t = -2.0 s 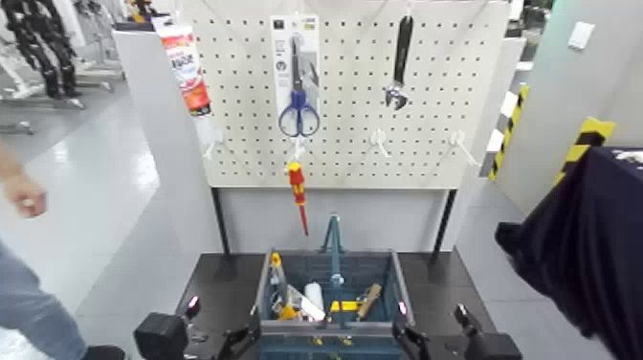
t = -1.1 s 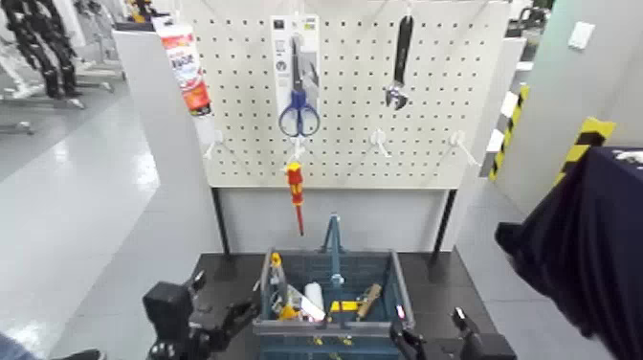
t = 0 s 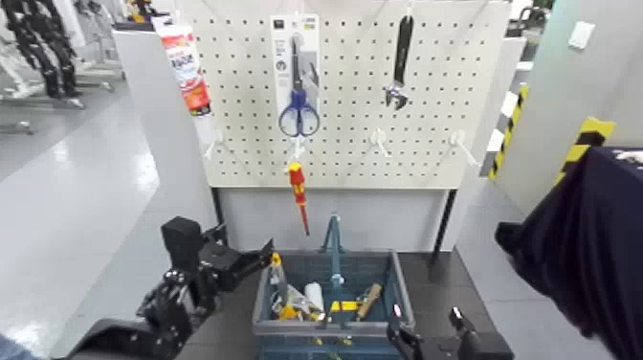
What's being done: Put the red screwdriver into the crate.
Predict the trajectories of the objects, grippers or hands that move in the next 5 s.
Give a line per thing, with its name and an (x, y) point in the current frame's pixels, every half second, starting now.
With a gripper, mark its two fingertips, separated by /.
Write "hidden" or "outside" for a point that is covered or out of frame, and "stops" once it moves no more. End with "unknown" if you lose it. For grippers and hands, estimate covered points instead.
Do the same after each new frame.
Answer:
robot's left gripper: (226, 231)/(271, 244) (234, 213)/(276, 229) (251, 198)/(289, 216) (264, 186)/(298, 207) (274, 175)/(305, 196) (281, 174)/(311, 194) (291, 177)/(312, 190) (298, 179)/(306, 183) (297, 182)/(305, 186) (296, 177)/(304, 181) (297, 172)/(305, 177)

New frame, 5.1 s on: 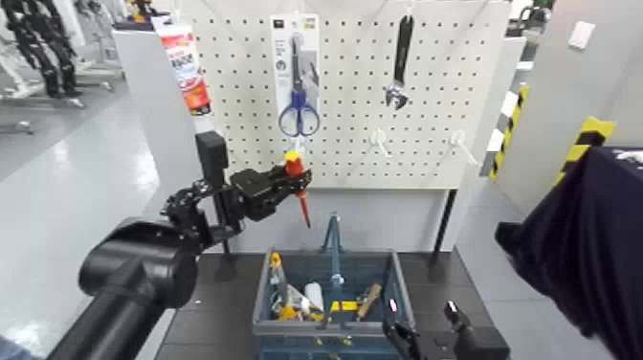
red screwdriver: (298, 184) (297, 202) (296, 221) (297, 247) (299, 265) (302, 279) (304, 302) (296, 308) (292, 308) stops
robot's left gripper: (299, 169)/(307, 174) (300, 173)/(308, 178) (293, 200)/(301, 203) (294, 230)/(301, 231) (299, 252)/(307, 252) (300, 263)/(308, 262) (279, 268)/(303, 262) (251, 256)/(285, 250) (229, 250)/(272, 250) (207, 256)/(259, 263) (185, 279)/(243, 285)

